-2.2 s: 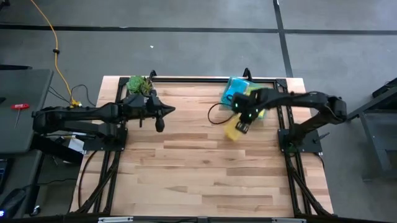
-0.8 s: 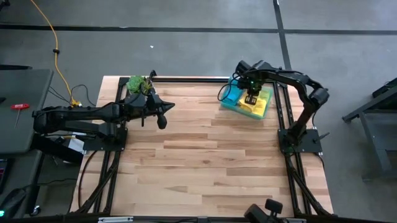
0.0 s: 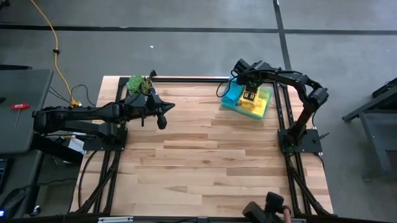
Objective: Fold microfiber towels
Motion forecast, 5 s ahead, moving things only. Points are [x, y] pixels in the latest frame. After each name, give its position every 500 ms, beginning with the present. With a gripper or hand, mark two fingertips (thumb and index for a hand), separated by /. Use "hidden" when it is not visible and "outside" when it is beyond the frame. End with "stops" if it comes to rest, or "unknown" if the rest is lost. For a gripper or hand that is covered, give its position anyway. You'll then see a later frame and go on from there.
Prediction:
hand on the right: [279, 220]/[286, 209] [290, 220]/[297, 213] outside outside outside outside outside outside outside outside outside
robot's left gripper: [175, 105]/[175, 105] [175, 105]/[175, 105] [175, 105]/[175, 105] [175, 105]/[175, 105] [175, 105]/[175, 105] [177, 105]/[177, 105] [165, 107]/[165, 107] [156, 117]/[156, 117] [156, 123]/[156, 123] [158, 127]/[158, 127] [158, 127]/[158, 127]
robot's right gripper: [252, 90]/[253, 85] [258, 86]/[261, 80] [253, 79]/[254, 79] [252, 89]/[252, 89] [252, 84]/[252, 84] [223, 81]/[223, 81] [213, 116]/[213, 116] [216, 134]/[216, 134] [216, 138]/[216, 138] [223, 138]/[223, 138] [238, 132]/[238, 132]

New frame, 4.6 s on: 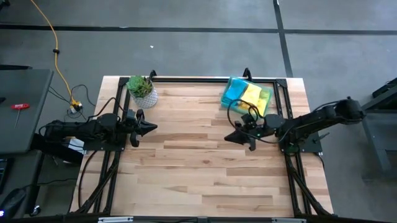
robot's right gripper: [224, 138]/[224, 138] [240, 134]/[240, 134] [252, 134]/[252, 134] stops

